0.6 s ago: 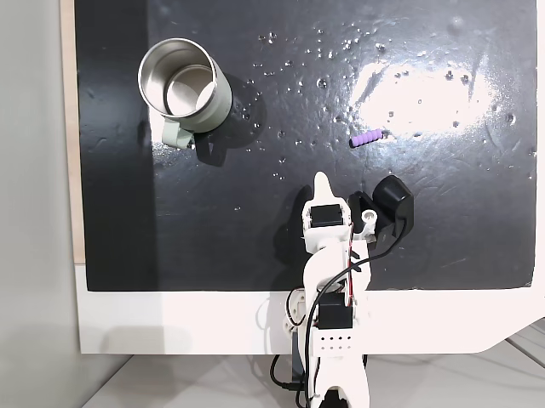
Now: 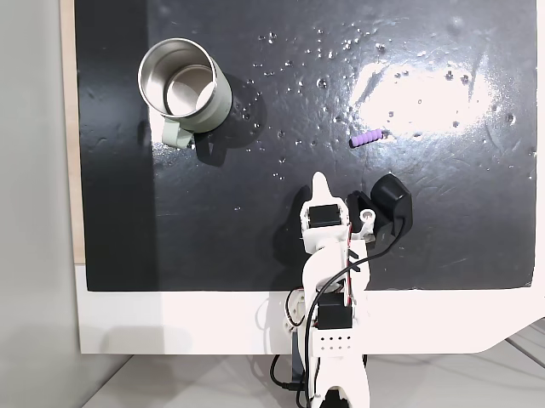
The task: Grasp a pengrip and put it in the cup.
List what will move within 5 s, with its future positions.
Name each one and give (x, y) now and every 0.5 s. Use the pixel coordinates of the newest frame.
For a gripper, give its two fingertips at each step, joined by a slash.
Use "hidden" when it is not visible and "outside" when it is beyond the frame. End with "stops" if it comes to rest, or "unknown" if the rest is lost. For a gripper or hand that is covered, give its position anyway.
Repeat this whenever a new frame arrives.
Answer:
purple ribbed pen grip: (366, 139) (366, 139) (366, 139) (366, 139) (366, 139) (367, 140) (369, 145) (364, 153) hidden (236, 66) hidden
gripper: (326, 174)/(326, 174) (340, 192)/(340, 192) (359, 185)/(359, 185) (371, 171)/(369, 162) (377, 153)/(374, 130) (374, 151)/(372, 127) (375, 147)/(375, 146) (360, 148)/(360, 147) (282, 124)/(282, 123) (244, 75)/(244, 74) (184, 67)/(183, 66)

